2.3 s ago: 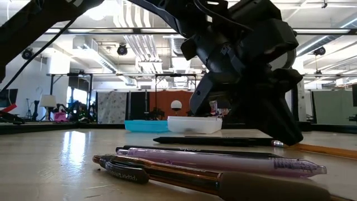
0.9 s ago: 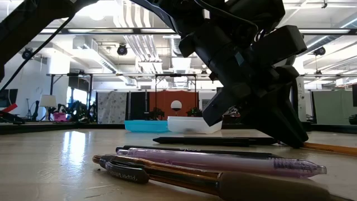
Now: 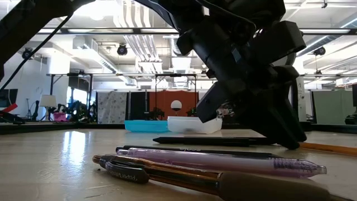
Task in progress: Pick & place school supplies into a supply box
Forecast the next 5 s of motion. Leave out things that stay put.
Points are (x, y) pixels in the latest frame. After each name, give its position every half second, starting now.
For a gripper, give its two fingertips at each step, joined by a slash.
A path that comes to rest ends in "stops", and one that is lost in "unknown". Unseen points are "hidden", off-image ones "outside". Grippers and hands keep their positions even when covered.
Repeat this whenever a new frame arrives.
orange pencil: (331, 149) (327, 150) (322, 150) (317, 151) (311, 152) (307, 152) (308, 150) (309, 145) (312, 132) (315, 136) (302, 128)
robot's left gripper: (301, 157)/(294, 163) (301, 154)/(295, 160) (288, 158)/(282, 164) (263, 155)/(259, 157) (260, 157)/(256, 158) (262, 156)/(258, 157) (266, 154)/(263, 155) (271, 149)/(268, 150) (265, 147)/(262, 149) (274, 137)/(273, 137) (260, 142)/(260, 142)

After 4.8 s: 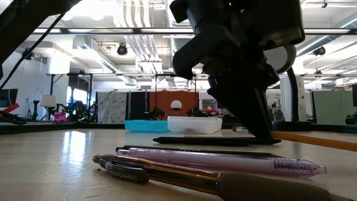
orange pencil: (306, 140) (296, 110) (192, 75) hidden hidden hidden hidden hidden hidden hidden hidden
robot's left gripper: (267, 141)/(267, 141) (241, 114)/(241, 114) (182, 76)/(182, 76) (177, 104)/(177, 104) (190, 118)/(190, 118) (186, 114)/(187, 114) (207, 78)/(210, 78) (202, 65)/(204, 64) (167, 94)/(170, 93) (156, 79)/(159, 75) (149, 96)/(150, 94)
robot's right gripper: outside outside outside (352, 59)/(352, 59) (356, 80)/outside outside (352, 79)/(353, 79) (339, 70)/(328, 78) (305, 113)/(293, 113) (262, 138)/(255, 137) (254, 158)/(252, 157)

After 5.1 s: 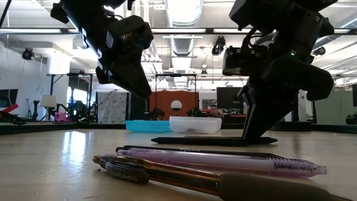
slim black pen: (230, 140) (215, 116) (199, 114) hidden hidden hidden hidden hidden hidden hidden hidden
black click pen: (203, 141) (203, 141) (203, 141) (203, 141) (204, 141) (211, 141) (210, 141) (208, 140) (192, 137) (183, 109) (190, 112)
robot's left gripper: (149, 96)/(151, 94) (149, 96)/(151, 94) (149, 96)/(151, 94) (159, 100)/(159, 99) (172, 142)/(170, 143) (187, 112)/(186, 114) (191, 133)/(187, 138) (187, 148)/(182, 152) (179, 146)/(179, 146) (187, 95)/(187, 94) (189, 110)/(192, 108)
robot's right gripper: (253, 156)/(252, 155) (212, 99)/(212, 99) (197, 111)/(202, 113) (197, 85)/(204, 89) (210, 80)/(218, 83) (214, 81)/(221, 85) (215, 82)/(222, 85) (217, 81)/(225, 85) (237, 55)/(245, 59) (243, 58)/(251, 61) (246, 61)/(255, 65)

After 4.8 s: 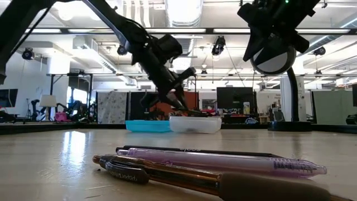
black pen with white logo: (200, 154) (200, 154) (200, 154) (200, 154) (200, 154) (202, 154) (203, 148) (195, 118) (187, 102) (195, 113) hidden
robot's left gripper: (186, 111)/(187, 110) (196, 97)/(200, 93) (168, 85)/(165, 82) (149, 98)/(138, 95) (175, 131)/(168, 132) (179, 159)/(172, 163) (171, 175)/(168, 178) (195, 123)/(195, 122) (192, 100)/(192, 100) (191, 107)/(195, 105) (193, 60)/(196, 57)
robot's right gripper: (245, 61)/(254, 65) (249, 62)/(256, 65) (261, 58)/(264, 63) (267, 43)/(268, 52) (263, 35)/(264, 46) (264, 39)/(266, 50) (270, 54)/(272, 63) (263, 55)/(267, 63) (260, 54)/(265, 61) (264, 59)/(268, 69) (273, 61)/(270, 73)

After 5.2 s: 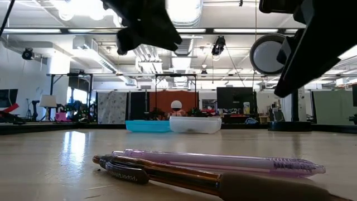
translucent purple pen: (219, 162) (219, 162) (215, 157) (210, 139) (203, 92) (204, 112) hidden hidden hidden hidden hidden
brown Paper Mate pen: (222, 183) (222, 183) (222, 183) (222, 183) (222, 183) (222, 183) (222, 183) (222, 183) (222, 183) (220, 181) (214, 174)
robot's left gripper: (180, 49)/(183, 44) (123, 82)/(124, 78) (100, 94)/(99, 91) (95, 95)/(93, 92) (97, 93)/(96, 90) (104, 89)/(104, 85) (105, 85)/(105, 80) (97, 64)/(86, 56) (131, 144)/(108, 149) (178, 141)/(165, 149) (167, 200)/outside
robot's right gripper: (286, 81)/(278, 92) (266, 126)/(258, 129) (237, 180)/(240, 175) (210, 146)/(211, 146) (204, 90)/(205, 91) (206, 112)/(207, 112) (194, 108)/(205, 109) (200, 65)/(212, 73) (239, 56)/(251, 67) (262, 55)/(269, 65) (282, 68)/(286, 74)

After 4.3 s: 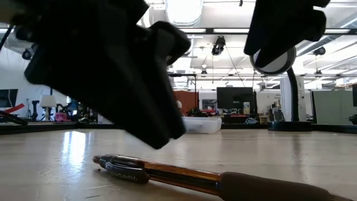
brown Paper Mate pen: (222, 183) (216, 177) (210, 170) (200, 135) (190, 93) (198, 111) hidden hidden hidden hidden hidden
robot's left gripper: (176, 140)/(164, 147) (174, 147)/(159, 155) outside (178, 128)/(178, 128) (194, 93)/(194, 93) (196, 110)/(198, 109) (181, 103)/(184, 102) (208, 99)/(211, 97) (211, 119)/(214, 118) (202, 83)/(205, 82) (134, 98)/(137, 97)
robot's right gripper: (250, 54)/(259, 66) (277, 62)/(283, 70) (302, 71)/(302, 76) (316, 44)/(326, 47) (295, 53)/(307, 57) (282, 64)/(296, 67) (285, 64)/(297, 67) (284, 66)/(295, 71) (285, 69)/(295, 72) (286, 70)/(295, 73) (280, 73)/(288, 76)

